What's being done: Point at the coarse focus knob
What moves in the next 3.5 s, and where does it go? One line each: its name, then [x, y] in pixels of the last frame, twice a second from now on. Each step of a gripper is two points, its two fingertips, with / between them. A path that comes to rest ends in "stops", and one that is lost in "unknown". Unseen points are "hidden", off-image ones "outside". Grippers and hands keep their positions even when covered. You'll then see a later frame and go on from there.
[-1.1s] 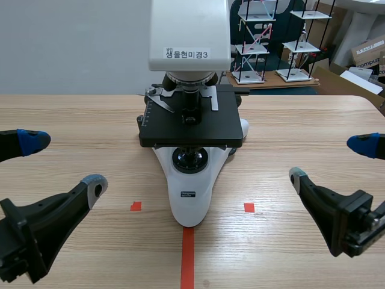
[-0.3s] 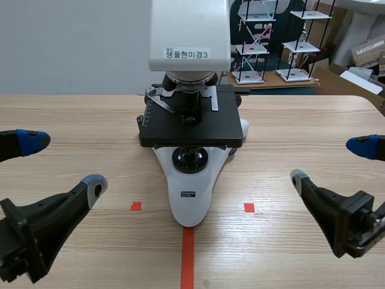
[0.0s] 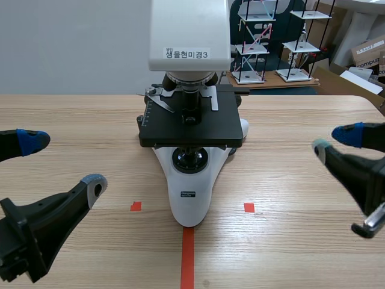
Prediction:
robot's right gripper: [326, 147]/[345, 133] [341, 55]/[341, 55] [302, 24]/[302, 24] [262, 37]/[262, 37] stops

